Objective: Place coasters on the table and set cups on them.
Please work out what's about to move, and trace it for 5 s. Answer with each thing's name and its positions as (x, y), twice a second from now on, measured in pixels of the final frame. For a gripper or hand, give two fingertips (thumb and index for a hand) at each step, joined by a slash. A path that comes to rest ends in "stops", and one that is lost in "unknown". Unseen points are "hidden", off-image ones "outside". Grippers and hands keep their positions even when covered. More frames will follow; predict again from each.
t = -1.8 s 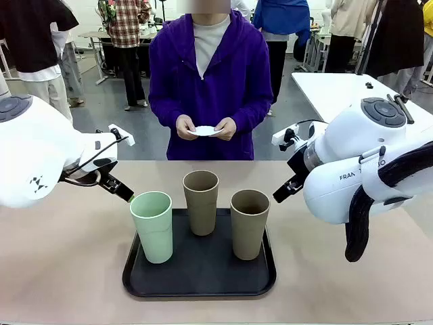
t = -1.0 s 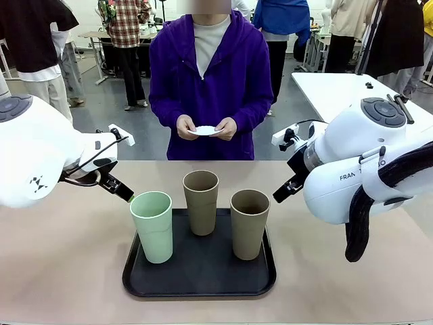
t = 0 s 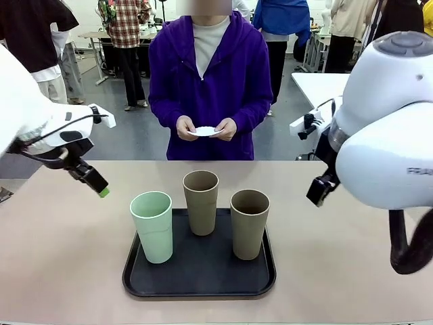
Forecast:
white scalloped coaster: (205, 131) (204, 131) (204, 131) (204, 130) (205, 129) (207, 127) (207, 141) (206, 165) (208, 183) stops
white scalloped coaster: (206, 132) (205, 132) (204, 131) (204, 131) (206, 130) (210, 128) (213, 125) (214, 123) (212, 125) (201, 130) (196, 131)
hand on the left: (194, 131)/(198, 137) (194, 131)/(197, 137) (193, 130)/(196, 136) (193, 129)/(196, 135) (194, 128)/(196, 135) (196, 126)/(200, 133) (196, 141)/(198, 147) (195, 164)/(195, 169) (200, 173)/(192, 178) (191, 137)/(193, 146) (188, 131)/(190, 138)
hand on the right: (216, 130)/(211, 137) (215, 130)/(211, 137) (214, 129)/(210, 136) (215, 128)/(211, 135) (216, 127)/(214, 133) (219, 126)/(215, 132) (222, 124)/(218, 130) (225, 122)/(220, 128) (222, 124)/(217, 130) (211, 129)/(207, 134) (205, 131)/(201, 136)
robot's left gripper: (106, 193)/(83, 176) (99, 197)/(76, 179) (94, 164)/(81, 166) (37, 170)/(42, 193) (17, 172)/(17, 196) (11, 166)/(10, 191) stops
robot's right gripper: (340, 179)/(313, 200) (347, 187)/(319, 208) (343, 178)/(319, 175) (380, 192)/(372, 167) outside/(432, 188) outside stops

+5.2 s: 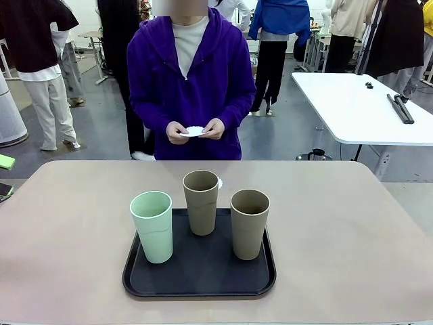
white scalloped coaster: (194, 131) (199, 131) (207, 131) (212, 130) (213, 130) (211, 130) (208, 129) stops
hand on the left: (187, 132)/(189, 138) (191, 131)/(193, 137) (199, 131)/(200, 137) (204, 130)/(205, 136) (205, 130)/(206, 136) (203, 130)/(203, 136) (200, 130)/(201, 135) stops
hand on the right: (203, 131)/(199, 137) (208, 130)/(203, 136) (215, 130)/(212, 136) (221, 129)/(218, 135) (223, 129)/(220, 135) (220, 129)/(217, 135) (217, 129)/(214, 135) stops
robot's left gripper: (12, 167)/(10, 192) (24, 172)/(21, 177) (68, 211)/(77, 188) (81, 211)/(89, 186) (80, 190)/(92, 164) (95, 198)/(112, 172) (89, 207)/(105, 183) (89, 207)/(105, 183) (93, 213)/(109, 190) (106, 228)/(122, 203) (124, 233)/(137, 209)

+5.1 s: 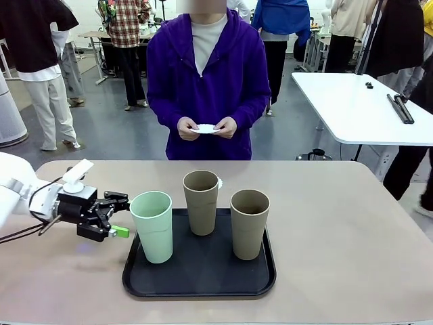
mint green cup: (153, 225) (153, 225) (153, 225) (153, 226) (154, 222) (154, 202) (155, 171) (155, 137) (154, 128) (157, 121) (178, 106)
robot's left gripper: (128, 234)/(141, 210) (137, 240)/(151, 217) (141, 248)/(155, 225) (147, 253)/(161, 230) (160, 252)/(170, 237) (163, 247)/(170, 236) (160, 192)/(169, 173) (164, 163)/(172, 146) (163, 160)/(171, 143) (165, 147)/(171, 131) (188, 126)/(189, 114)

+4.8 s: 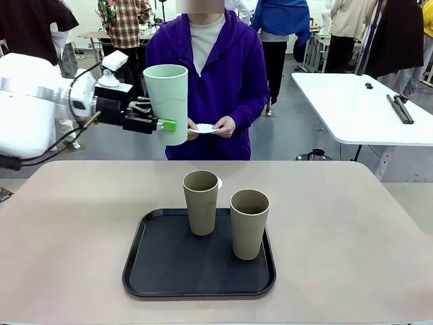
mint green cup: (168, 104) (193, 110) (198, 124) (198, 124) (199, 127) (207, 139) (208, 148) (208, 148) (208, 151) (209, 157) (210, 160)
robot's left gripper: (177, 128)/(180, 114) (200, 129)/(200, 119) (204, 141)/(204, 132) (204, 141)/(204, 132) (205, 143)/(205, 134) (212, 157)/(212, 147) (213, 165)/(214, 154) (213, 165)/(213, 154) (212, 169)/(213, 158) (212, 173)/(213, 162) (214, 177)/(215, 166)

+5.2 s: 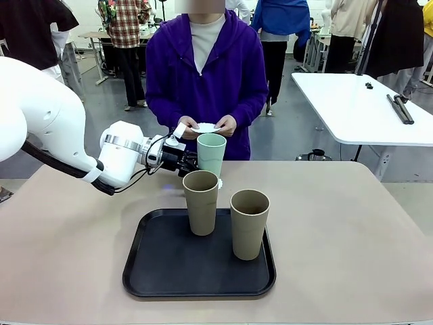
robot's left gripper: (214, 177)/(215, 166) (214, 178)/(215, 167) (212, 179)/(214, 168) (211, 179)/(213, 168) (210, 178)/(213, 167) (209, 179)/(212, 166) (208, 179)/(212, 166) (208, 178)/(212, 166) (206, 177)/(210, 165) (202, 175)/(206, 163) (194, 176)/(199, 165)

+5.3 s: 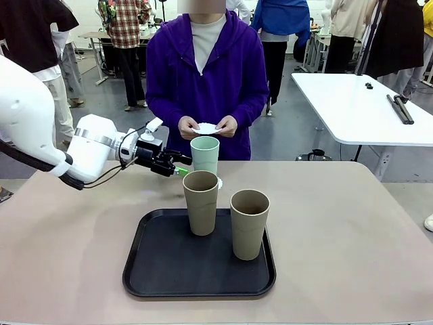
robot's left gripper: (189, 174)/(193, 163) (189, 161)/(189, 149) (194, 159)/(189, 150) (186, 155)/(177, 143) (184, 154)/(173, 139) (184, 154)/(173, 139) (181, 154)/(169, 139) (115, 146)/(95, 130) (86, 172)/(60, 166) (75, 185)/(47, 178) (69, 148)/(49, 154)

